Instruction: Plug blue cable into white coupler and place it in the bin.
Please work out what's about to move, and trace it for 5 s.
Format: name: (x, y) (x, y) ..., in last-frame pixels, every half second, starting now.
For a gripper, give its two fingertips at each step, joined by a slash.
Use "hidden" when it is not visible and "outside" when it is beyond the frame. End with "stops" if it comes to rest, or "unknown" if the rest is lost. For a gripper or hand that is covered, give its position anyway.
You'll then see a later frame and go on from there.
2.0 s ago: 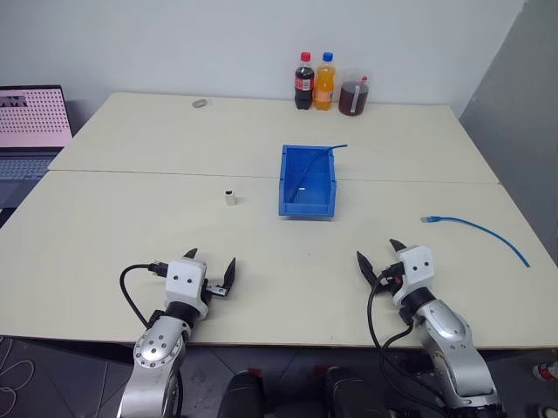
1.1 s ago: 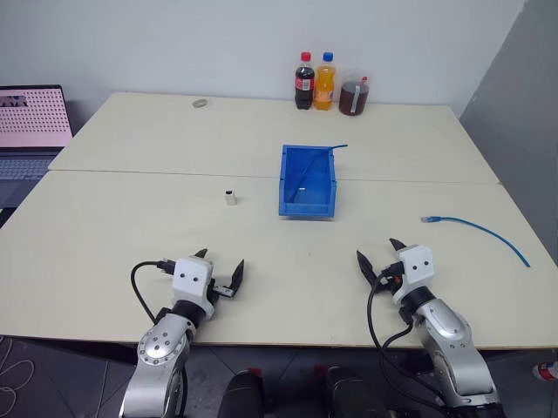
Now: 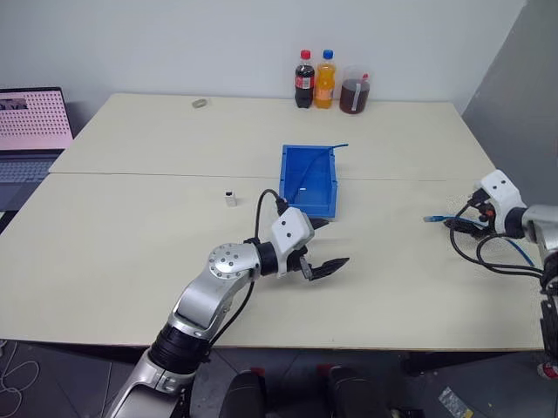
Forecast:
blue ethernet cable: (483, 230) (480, 233) (463, 246) (412, 249) (355, 257) (344, 259) (344, 259) (344, 259) (345, 261) (391, 226) (390, 226)
left gripper: (330, 222)/(350, 258) (326, 224)/(345, 260) (329, 226)/(347, 264) (284, 240)/(302, 275) (230, 250)/(248, 279) (241, 244)/(257, 274) (280, 239)/(289, 272) (289, 253)/(292, 268) (288, 257)/(289, 263) (317, 234)/(319, 239) (315, 235)/(316, 240)
right gripper: (443, 223)/(459, 212) (437, 229)/(450, 220) (432, 228)/(436, 225) (378, 238)/(379, 232) (319, 254)/(318, 245) (312, 267)/(317, 249) (323, 280)/(338, 256) (321, 280)/(338, 255) (324, 292)/(340, 264) (316, 267)/(334, 246) (316, 242)/(330, 226)

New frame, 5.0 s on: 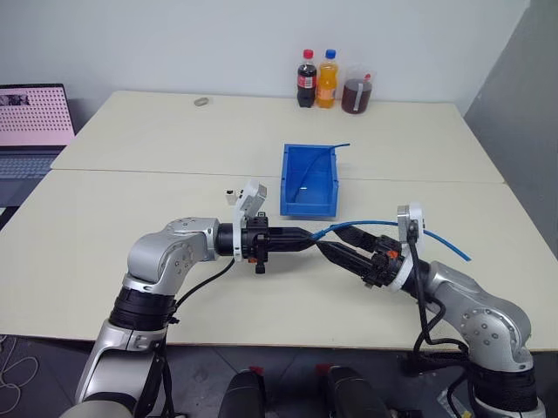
blue ethernet cable: (390, 226) (389, 228) (391, 229) (388, 228) (392, 223) (395, 219) (398, 216) (398, 216) (398, 216) (408, 222) (402, 230)
small white coupler: (231, 198) (231, 198) (231, 198) (231, 198) (233, 197) (236, 196) (237, 196) (237, 196) (237, 196) (261, 222) (286, 261)
left gripper: (315, 235)/(316, 240) (314, 237)/(315, 242) (316, 243)/(316, 247) (314, 240)/(315, 248) (273, 228)/(288, 234) (232, 215)/(261, 219) (212, 204)/(248, 207) (223, 197)/(255, 199) (232, 197)/(244, 198) (265, 222)/(273, 229) (289, 259)/(294, 273)
right gripper: (316, 242)/(330, 226) (314, 244)/(325, 231) (315, 240)/(316, 235) (312, 241)/(314, 236) (319, 235)/(321, 229) (326, 228)/(329, 223) (330, 224)/(333, 219) (330, 224)/(333, 219) (331, 224)/(334, 219) (336, 233)/(339, 226) (325, 246)/(329, 239)

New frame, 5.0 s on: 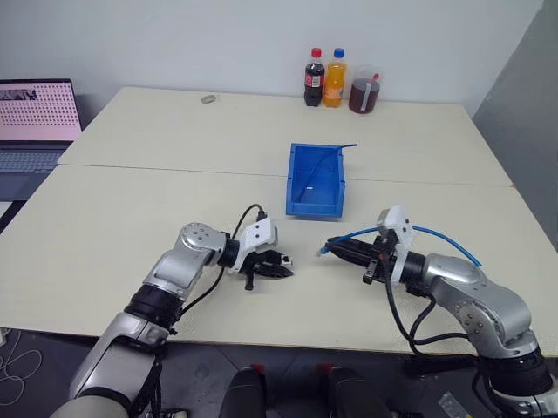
blue ethernet cable: (402, 230) (371, 226) (367, 225) (369, 224) (362, 221) (353, 219) (351, 219) (351, 220) (358, 224) (359, 227) (362, 230)
small white coupler: (286, 261) (291, 264) (291, 264) (291, 264) (292, 264) (292, 266) (291, 267) (291, 269) stops
left gripper: (289, 259)/(294, 273) (292, 259)/(297, 275) (292, 259)/(297, 275) (293, 259)/(298, 275) (294, 259)/(299, 275) (293, 260)/(298, 276) (292, 262)/(297, 278) (291, 264)/(297, 280) (292, 264)/(297, 281) (292, 264)/(297, 284) (291, 262)/(296, 287)
right gripper: (325, 246)/(329, 239) (293, 255)/(296, 246) (292, 253)/(295, 246) (296, 256)/(298, 248) (292, 257)/(294, 249) (288, 257)/(289, 249) (287, 258)/(288, 250) (286, 260)/(288, 253) (291, 264)/(294, 256) stops

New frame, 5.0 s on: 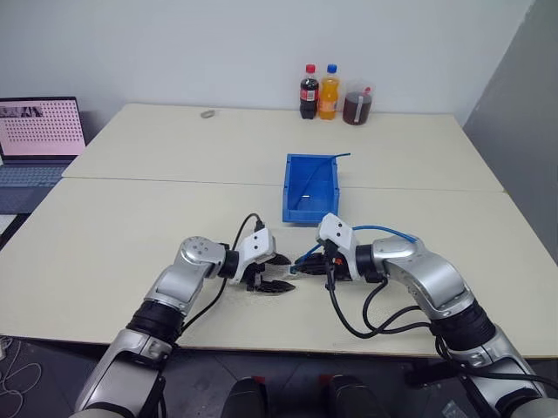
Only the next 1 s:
blue ethernet cable: (362, 230) (379, 189) (366, 156)
small white coupler: (292, 272) (296, 225) (312, 194)
left gripper: (291, 262)/(296, 287) (271, 235)/(281, 268) (260, 218)/(273, 251)
right gripper: (292, 268)/(296, 260) (304, 216)/(307, 210) (314, 178)/(318, 172)

